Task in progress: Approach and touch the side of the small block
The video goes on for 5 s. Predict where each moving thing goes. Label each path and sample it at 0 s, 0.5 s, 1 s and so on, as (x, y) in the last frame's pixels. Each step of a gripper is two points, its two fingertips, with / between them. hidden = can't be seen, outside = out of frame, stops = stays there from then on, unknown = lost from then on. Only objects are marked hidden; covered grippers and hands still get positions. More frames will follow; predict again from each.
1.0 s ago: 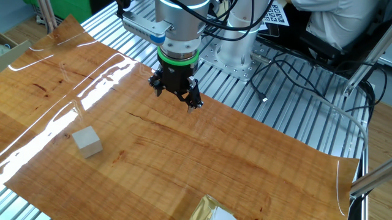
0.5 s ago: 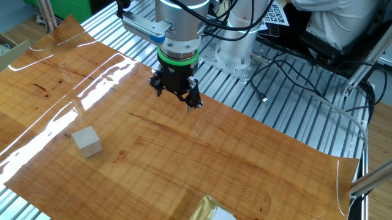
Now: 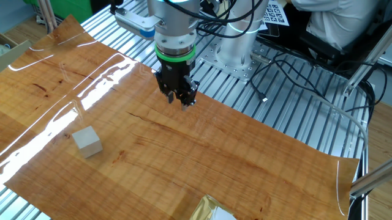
black robot gripper: (170, 103)/(183, 110) (176, 108)/(179, 110) (171, 120)/(174, 122) (166, 133)/(169, 134) (151, 143)/(154, 145) (136, 147)/(139, 149) (128, 147)/(131, 149) (123, 146)/(126, 147) stops

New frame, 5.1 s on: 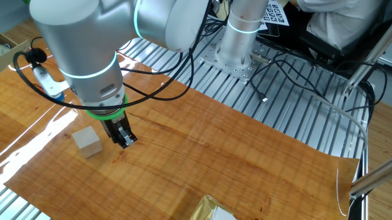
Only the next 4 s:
black robot gripper: (122, 145)/(124, 147) (122, 145)/(125, 147) (111, 150)/(114, 152) (97, 154)/(99, 156) (90, 152)/(92, 154) (85, 146)/(87, 148) (90, 141)/(93, 143) (102, 138)/(105, 140) (114, 136)/(116, 137)

